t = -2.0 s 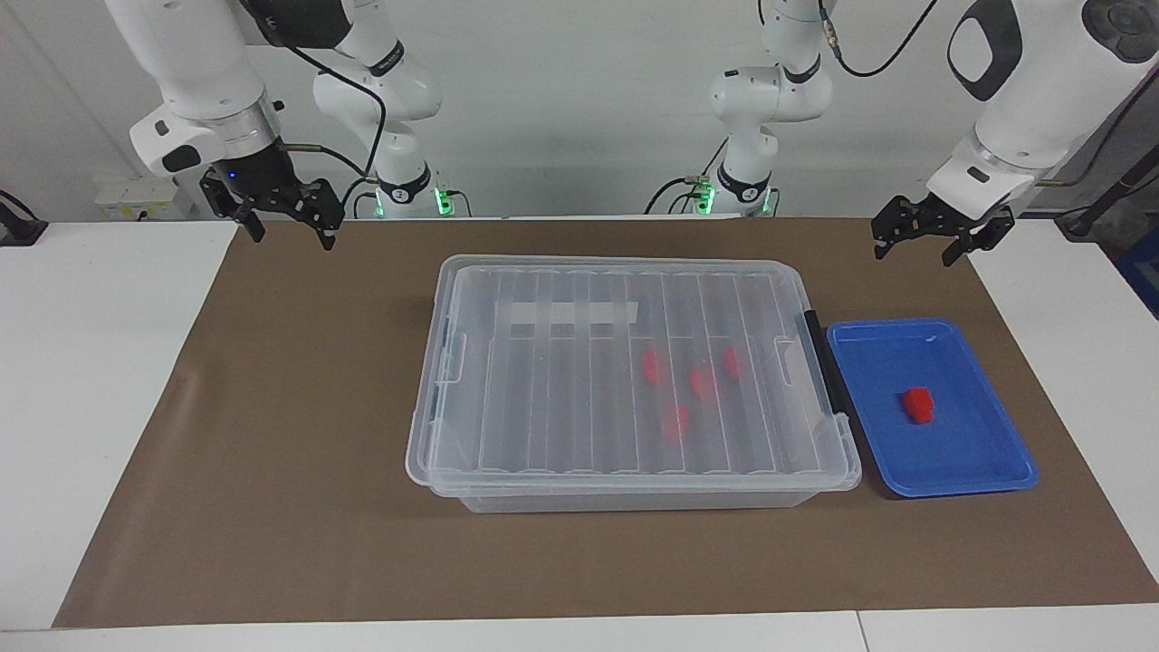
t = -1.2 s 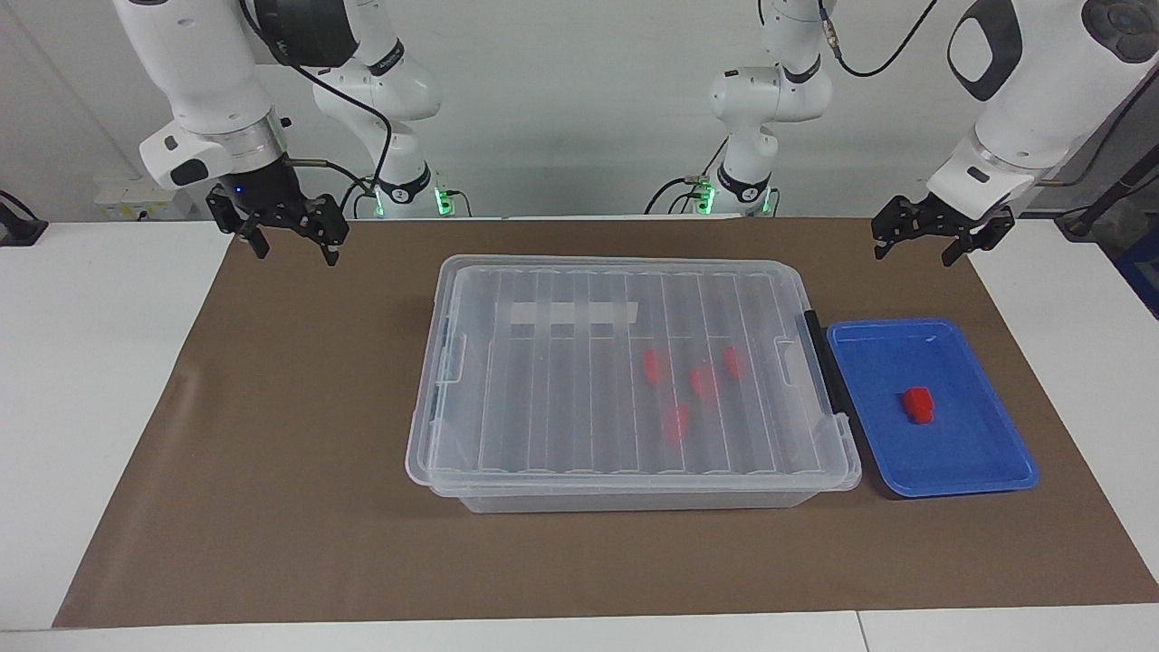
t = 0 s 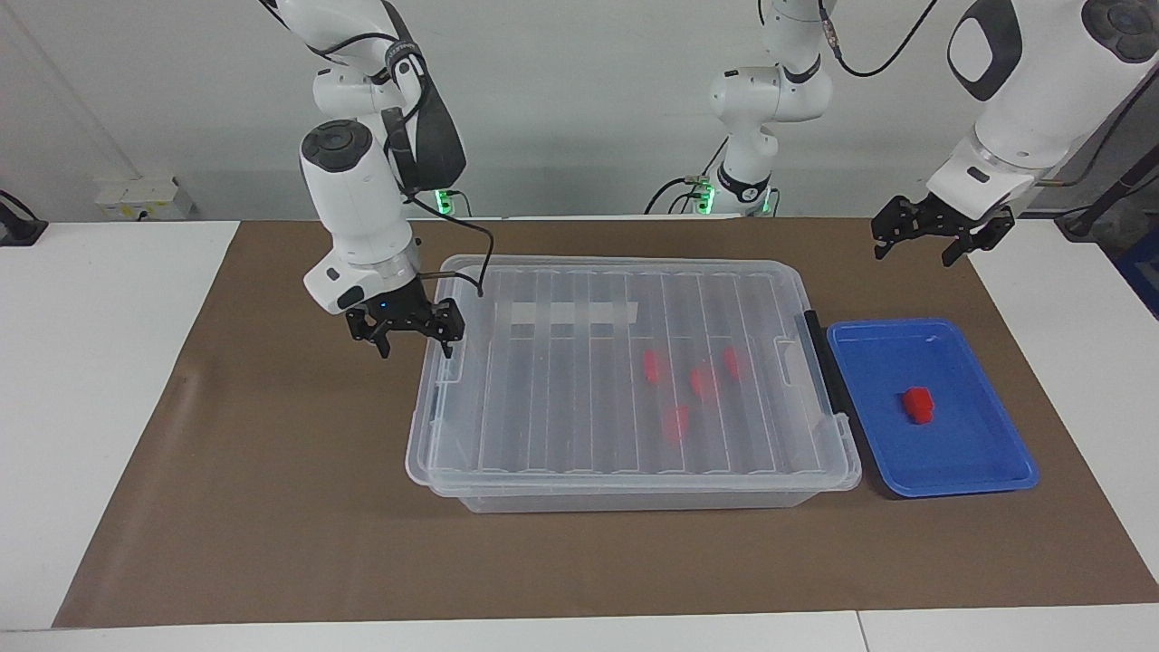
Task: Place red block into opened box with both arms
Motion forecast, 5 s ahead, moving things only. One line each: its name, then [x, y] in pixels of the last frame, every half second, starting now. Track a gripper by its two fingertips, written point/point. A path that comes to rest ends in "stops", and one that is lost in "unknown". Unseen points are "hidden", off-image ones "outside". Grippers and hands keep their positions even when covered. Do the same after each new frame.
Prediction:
clear plastic box lid: [628, 373] [628, 373] [614, 373] [578, 373] [515, 373] [479, 373] [469, 373] stops
red block: [918, 404] [918, 404] [918, 404] [918, 404] [918, 404] [918, 404] [918, 404] [918, 404] [918, 404] [922, 406] [941, 384]
robot's left gripper: [883, 254]/[946, 259] [883, 254]/[946, 259] [883, 254]/[946, 259] [883, 254]/[946, 259] [917, 278]/[982, 280] [922, 377]/[979, 374] [925, 397]/[978, 395] [906, 403]/[958, 404] [897, 403]/[947, 404] [910, 406]/[930, 407] [926, 377]/[946, 377]
robot's right gripper: [387, 352]/[445, 353] [388, 356]/[445, 356] [365, 361]/[423, 358] [321, 368]/[381, 362] [269, 372]/[331, 360] [234, 370]/[298, 355] [229, 369]/[292, 353] [224, 366]/[287, 350] [228, 322]/[293, 317] [240, 286]/[305, 289] [222, 247]/[289, 254]

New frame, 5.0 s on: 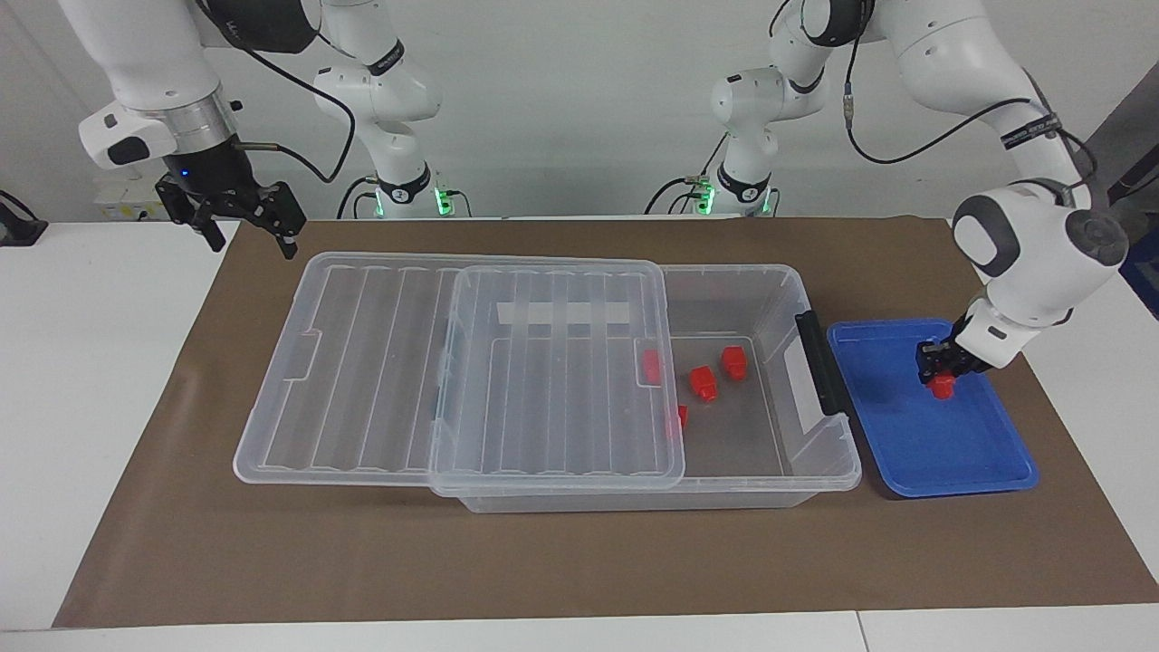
red block: [942, 384] [890, 336] [817, 332] [782, 359] [762, 385] [752, 411] [753, 424] [752, 434] stops
robot's left gripper: [926, 378]/[946, 378] [871, 332]/[889, 326] [795, 329]/[810, 320] [758, 369]/[771, 360] [748, 388]/[763, 381] [737, 417]/[753, 410] [740, 431]/[757, 424] [738, 438]/[754, 432] [736, 439]/[753, 433] [731, 439]/[758, 430] [735, 432]/[765, 419]
robot's right gripper: [222, 247]/[289, 254] [228, 242]/[294, 249] [231, 241]/[297, 248] [232, 243]/[298, 250] [232, 243]/[298, 250] [232, 252]/[297, 259] [231, 261]/[296, 268] [217, 297]/[265, 305] [221, 344]/[221, 344] [225, 365]/[226, 365] [240, 369]/[240, 369]

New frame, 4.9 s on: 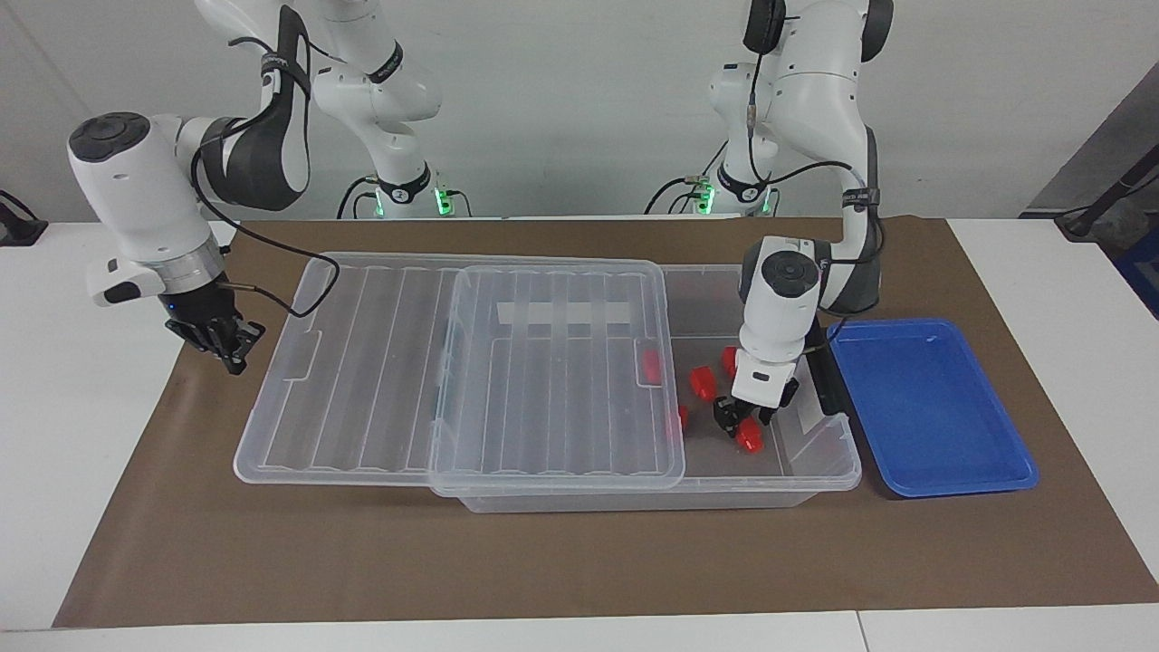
clear plastic box lid: [465, 373] [465, 373] [474, 373] [503, 373] [540, 373] [589, 373] [622, 373] stops
robot's left gripper: [733, 433]/[763, 422] [749, 401]/[782, 387] [783, 332]/[821, 315] [889, 263]/[948, 253] [896, 259]/[956, 253] [890, 240]/[952, 239] [886, 253]/[949, 255] stops
robot's right gripper: [237, 368]/[238, 369] [250, 369]/[251, 370] [266, 371]/[266, 371] [291, 372]/[291, 372] [336, 369]/[337, 369] [384, 363]/[385, 363] [424, 354]/[424, 354] [420, 353]/[420, 353] [353, 337]/[363, 337] [273, 282]/[333, 286] [243, 242]/[310, 249]

